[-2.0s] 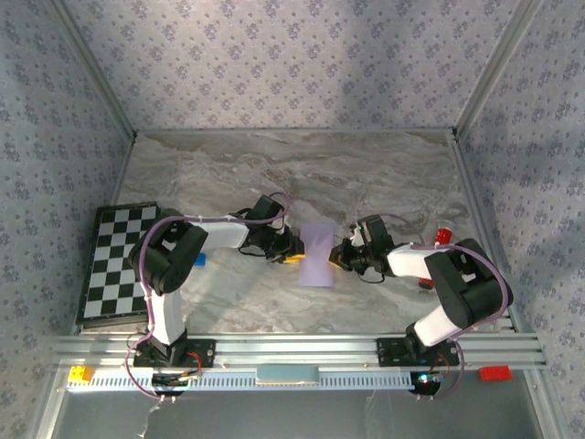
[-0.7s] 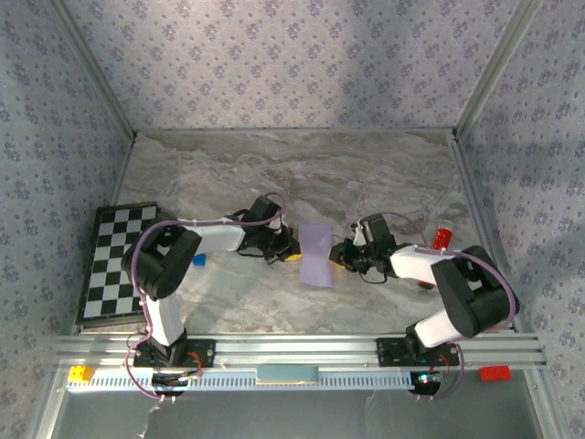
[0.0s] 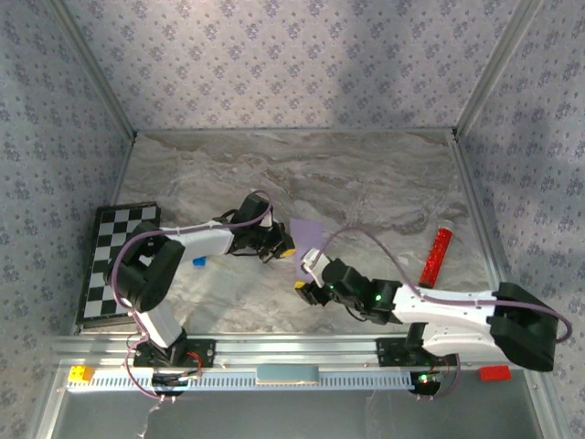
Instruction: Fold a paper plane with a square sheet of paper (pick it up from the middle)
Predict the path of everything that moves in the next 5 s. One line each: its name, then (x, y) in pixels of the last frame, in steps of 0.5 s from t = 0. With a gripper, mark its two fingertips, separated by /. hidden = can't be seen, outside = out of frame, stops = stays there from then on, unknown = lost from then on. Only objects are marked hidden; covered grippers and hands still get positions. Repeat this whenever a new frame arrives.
robot's left gripper: (295, 250)/(295, 250) (295, 250)/(295, 250) (295, 250)/(295, 250) (279, 237)/(287, 231) (299, 209)/(302, 208) (309, 240)/(310, 239) (308, 245)/(308, 245) stops
robot's right gripper: (299, 283)/(313, 267) (299, 275)/(308, 263) (303, 268)/(303, 267) (307, 259)/(307, 259) (291, 272)/(291, 272) (295, 274)/(295, 274) (302, 271)/(302, 271) (309, 270)/(310, 270) stops

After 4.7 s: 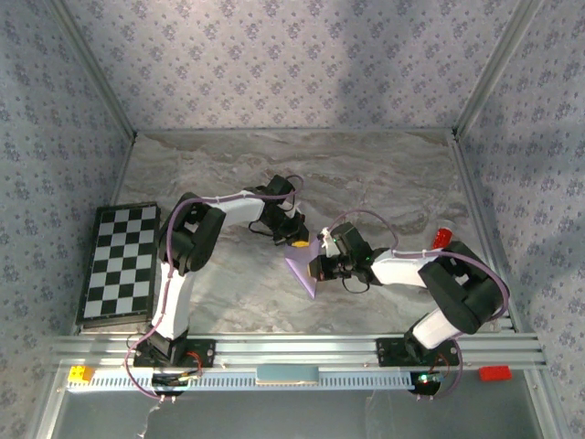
robot's left gripper: (308, 245)/(308, 245) (308, 245)/(308, 245) (308, 245)/(308, 245) (308, 245)/(308, 245) (308, 245)/(308, 245) (308, 245)/(308, 245) (308, 245)/(308, 244) (298, 228)/(305, 225) (291, 248)/(291, 248) (300, 259)/(300, 259) (298, 268)/(298, 268)

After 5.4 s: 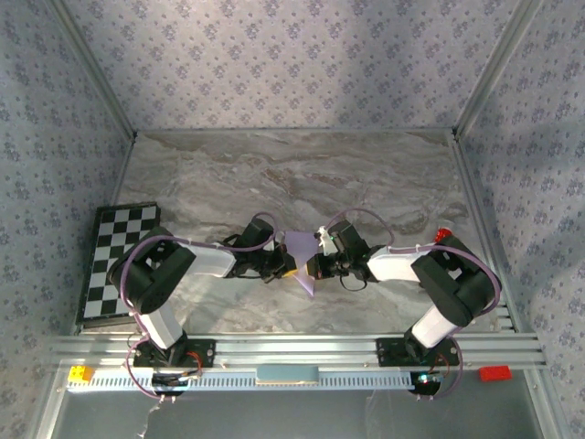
robot's left gripper: (296, 269)/(296, 269) (296, 270)/(296, 270) (296, 269)/(296, 269) (296, 269)/(296, 269) (296, 270)/(296, 270) (296, 270)/(296, 270) (296, 270)/(296, 270) (296, 270)/(296, 270) (300, 267)/(300, 267) (298, 271)/(298, 271) (283, 258)/(283, 258)
robot's right gripper: (307, 269)/(308, 269) (308, 266)/(314, 266) (301, 275)/(302, 275) (298, 281)/(298, 281) (300, 286)/(300, 286) (309, 295)/(309, 295) (311, 288)/(311, 288) (303, 285)/(303, 285) stops

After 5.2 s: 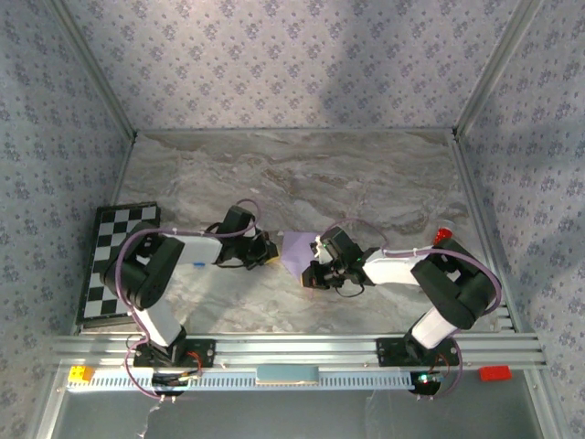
robot's left gripper: (278, 256)/(278, 256) (294, 256)/(294, 256) (293, 265)/(293, 265) stops
robot's right gripper: (303, 284)/(304, 284) (305, 284)/(305, 284) (307, 283)/(307, 283) (296, 277)/(296, 277) (307, 288)/(307, 288) (320, 280)/(324, 280) (314, 266)/(321, 268) (314, 265)/(317, 266) (310, 262)/(315, 263) (310, 258)/(316, 260) (312, 263)/(314, 264)

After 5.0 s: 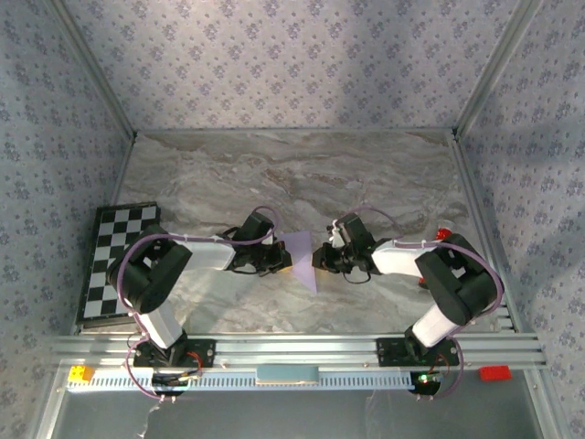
robot's left gripper: (291, 265)/(291, 265) (281, 259)/(289, 255) (273, 254)/(282, 248) (273, 255)/(282, 249) (273, 257)/(283, 251) (277, 254)/(286, 246) (284, 250)/(291, 243) (286, 248)/(292, 242) (286, 249)/(292, 243) (289, 246)/(289, 246) (282, 242)/(282, 242)

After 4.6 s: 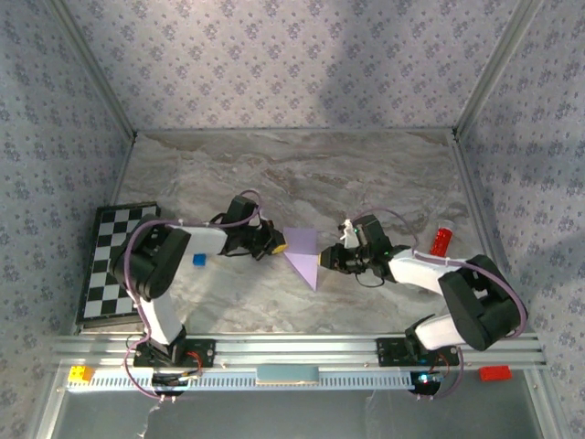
purple sheet of paper: (303, 253) (293, 251) (289, 251) (288, 251) stops
robot's left gripper: (287, 245)/(287, 245) (280, 242)/(281, 242) (278, 241)/(278, 241) (277, 243)/(278, 242) (276, 241)/(283, 233) (278, 243)/(283, 239) (278, 241)/(278, 241) (279, 241)/(279, 241) (277, 243)/(280, 240) (269, 239)/(278, 231) (268, 240)/(273, 236)
robot's right gripper: (319, 261)/(323, 263) (304, 269)/(314, 264) (293, 270)/(303, 262) (295, 271)/(300, 266) (301, 268)/(303, 267) (301, 268)/(302, 267) (303, 271)/(308, 267) (304, 270)/(307, 268) (304, 270)/(305, 269) stops

